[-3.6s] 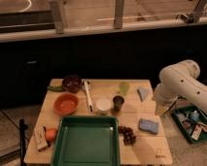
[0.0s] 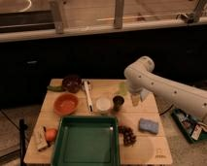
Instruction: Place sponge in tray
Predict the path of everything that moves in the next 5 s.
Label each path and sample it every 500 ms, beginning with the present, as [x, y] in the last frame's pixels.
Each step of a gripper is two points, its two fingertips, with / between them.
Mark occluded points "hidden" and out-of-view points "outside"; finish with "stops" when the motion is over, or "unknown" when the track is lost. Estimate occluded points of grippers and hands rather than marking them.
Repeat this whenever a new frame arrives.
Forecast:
blue sponge: [149, 126] [149, 126] [149, 126] [149, 126] [147, 124] [146, 123] [145, 121] [144, 120] [142, 118] [141, 117] [140, 115]
robot's right gripper: [134, 104]/[126, 85] [136, 105]/[128, 86] [145, 113]/[139, 93] [148, 125]/[144, 105] [150, 134]/[146, 113] [150, 136]/[146, 115] [149, 134]/[145, 118] [149, 131]/[146, 118] [148, 125]/[147, 120] [150, 117]/[149, 115] [147, 114]/[147, 112]

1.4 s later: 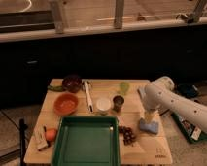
blue sponge: [149, 126] [148, 125] [146, 123] [145, 122] [144, 120] [143, 119] [141, 117] [140, 115] [139, 114] [138, 112] [136, 111]
robot's right gripper: [148, 122]/[143, 102] [150, 133]/[146, 112] [150, 137]/[147, 116] [149, 134]/[145, 117] [148, 133]/[145, 117] [148, 126]/[147, 121] [150, 119]/[149, 117] [149, 115]/[148, 113] [146, 111]/[145, 109] [138, 109]/[137, 107] [134, 109]/[133, 107]

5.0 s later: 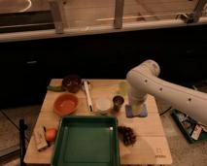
blue sponge: [136, 111] [133, 111] [129, 111] [125, 111] [122, 111] [118, 111] [114, 111] [111, 111] [107, 111] [103, 111] [100, 111]
robot's right gripper: [134, 109]/[133, 107] [125, 107]/[124, 105] [116, 104]/[115, 103] [112, 104]/[111, 103] [107, 105]/[106, 104] [101, 107]/[99, 105] [99, 108]/[97, 107] [98, 110]/[96, 108] [100, 112]/[93, 107] [99, 113]/[93, 108] [97, 113]/[94, 111]

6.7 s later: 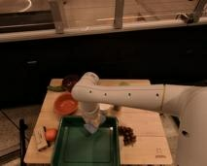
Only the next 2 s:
blue sponge: [95, 124] [93, 127] [91, 130] stops
robot's right gripper: [99, 129]/[84, 122] [100, 132]/[79, 123] [99, 133]/[78, 125] stops

